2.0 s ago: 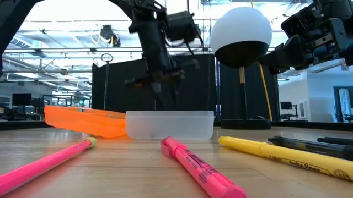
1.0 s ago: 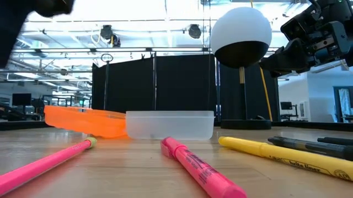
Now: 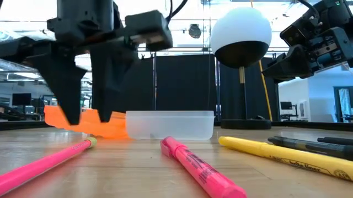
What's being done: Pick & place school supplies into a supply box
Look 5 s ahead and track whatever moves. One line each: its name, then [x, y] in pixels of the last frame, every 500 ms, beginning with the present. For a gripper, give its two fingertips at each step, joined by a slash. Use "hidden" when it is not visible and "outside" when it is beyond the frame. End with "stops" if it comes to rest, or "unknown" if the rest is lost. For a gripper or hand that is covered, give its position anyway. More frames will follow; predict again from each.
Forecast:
pink pencil: [42, 166] [42, 166] [42, 166] [42, 166] [42, 166] [44, 156] [49, 129] [90, 61] [140, 58] hidden hidden
robot's left gripper: [76, 124]/[105, 120] [73, 143]/[102, 143] [68, 154]/[99, 155] [60, 157]/[94, 157] [62, 154]/[99, 152] [76, 165]/[101, 164] [91, 154]/[93, 154] [138, 51]/[140, 50] [169, 70]/[170, 69] [173, 107]/[175, 106] [172, 116]/[173, 115]

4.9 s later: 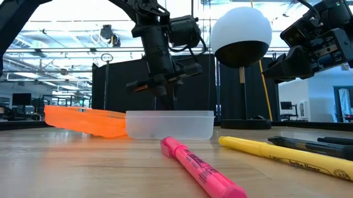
translucent supply box with orange lid: [130, 123] [130, 123] [130, 123] [130, 123] [126, 123] [125, 123] [125, 123] [126, 123] [132, 123] [138, 123] [143, 125]
robot's left gripper: [173, 114]/[174, 113] [171, 118]/[173, 117] [171, 118]/[173, 117] [169, 119]/[171, 119] [166, 125]/[169, 124] [167, 108]/[177, 105] [121, 88]/[122, 88] [113, 99]/[114, 99] [116, 114]/[117, 114] [130, 132]/[130, 132] [141, 121]/[141, 121]

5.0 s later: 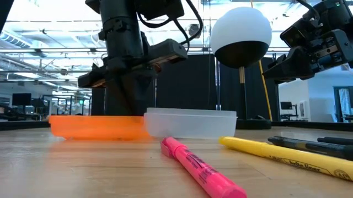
black marker: [341, 142] [341, 142] [341, 142] [341, 142] [341, 142] [341, 142] [341, 142] [341, 142] [341, 142] [327, 128] [292, 93]
robot's left gripper: [141, 121]/[141, 121] [140, 109]/[140, 109] [148, 15]/[148, 15] [109, 28]/[109, 28] [93, 48]/[93, 48] [97, 56]/[96, 56] stops
robot's right gripper: [262, 69]/[262, 69] [263, 70]/[263, 70] [264, 65]/[264, 65] [260, 53]/[260, 53] [258, 41]/[258, 41] [252, 25]/[252, 25] outside outside outside outside outside

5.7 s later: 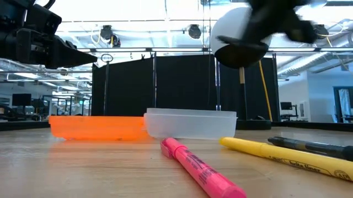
black marker: [243, 43] [198, 75] [173, 99] [177, 108] [181, 111] hidden hidden hidden hidden hidden hidden
robot's right gripper: [243, 39]/[244, 40] [184, 61]/[185, 62] [166, 103]/[167, 104] [173, 110]/[174, 111] [183, 116]/[184, 118] [184, 125]/[186, 126] [175, 118]/[182, 122] [176, 54]/[182, 62] [263, 33]/[263, 34] [338, 103]/[338, 103] outside

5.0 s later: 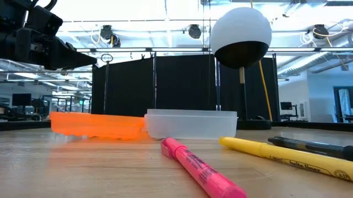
black pen: [316, 147] [313, 147] [310, 147] [307, 147] [310, 143] [314, 138] [246, 68] [191, 80] [179, 98] [181, 110] hidden
robot's right gripper: outside outside [335, 62]/outside outside outside outside [257, 50]/[259, 52] [188, 82]/[190, 83] [183, 99]/[185, 100] [186, 122]/[188, 124] [185, 124]/[193, 129]

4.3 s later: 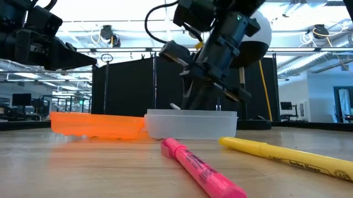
robot's left gripper: [97, 59]/[96, 59] [97, 59]/[96, 59] [97, 59]/[96, 59] [97, 57]/[96, 57] [100, 48]/[99, 48] [101, 51]/[100, 51] [99, 68]/[99, 67] [98, 71]/[99, 69] [100, 66]/[100, 65] [116, 48]/[116, 48] [153, 40]/[154, 39]
robot's right gripper: [182, 115]/[185, 117] [186, 125]/[191, 127] [181, 112]/[191, 118] [198, 63]/[201, 67] [216, 77]/[216, 77] [225, 59]/[225, 59] [251, 46]/[251, 46] [273, 47]/[273, 47] [276, 50]/[276, 50] [276, 48]/[276, 48] [288, 41]/[288, 41]

